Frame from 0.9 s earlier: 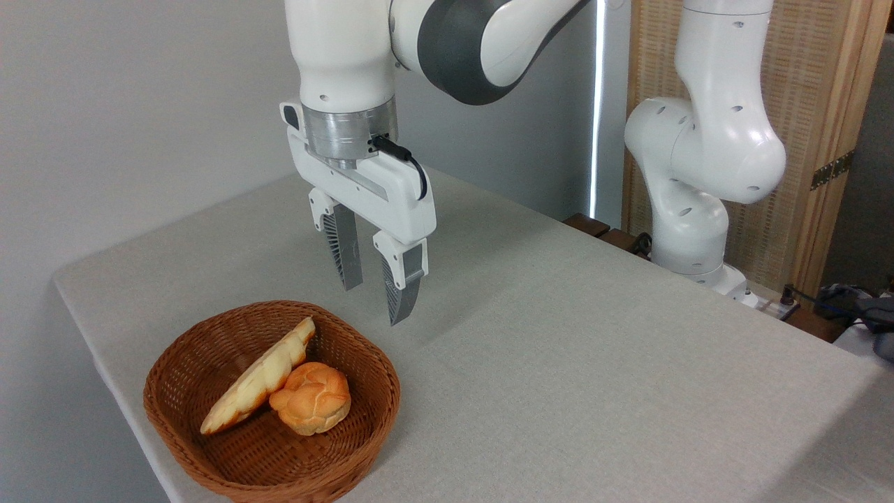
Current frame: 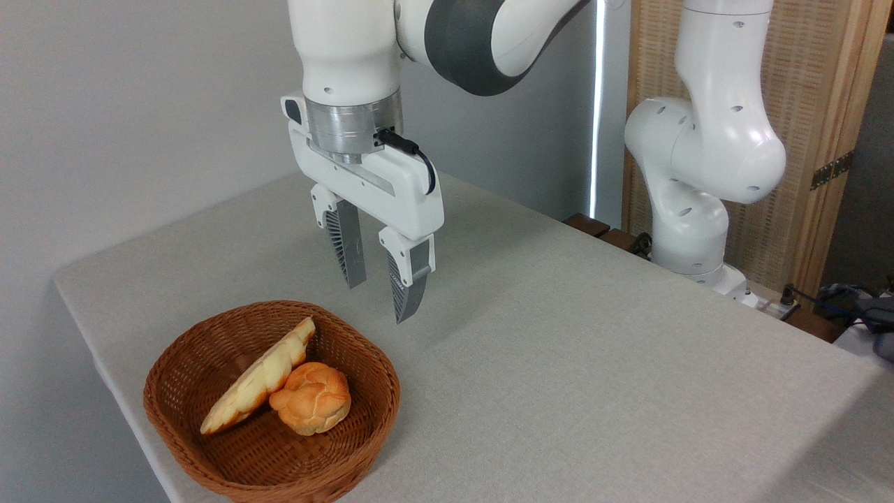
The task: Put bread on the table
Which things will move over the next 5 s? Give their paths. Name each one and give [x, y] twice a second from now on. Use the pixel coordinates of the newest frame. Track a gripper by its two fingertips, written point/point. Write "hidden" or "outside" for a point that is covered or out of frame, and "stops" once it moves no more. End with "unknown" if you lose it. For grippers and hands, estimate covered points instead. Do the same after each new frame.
round orange bread roll: [310, 398] [310, 398] [310, 398] [310, 399] [310, 401] [310, 401] [310, 403] [334, 373] [363, 334] [393, 306] [409, 314]
long pale bread loaf: [260, 377] [260, 377] [260, 377] [259, 379] [259, 381] [258, 381] [258, 384] [263, 387] [268, 390] stops
robot gripper: [352, 286]/[400, 321] [329, 296]/[372, 333] [306, 305]/[344, 344] [305, 334]/[330, 378] [309, 368]/[320, 418] [310, 374]/[319, 426] [311, 383]/[317, 417] [331, 356]/[341, 382] [355, 318]/[371, 340] [380, 291]/[402, 309] [394, 299]/[419, 317]

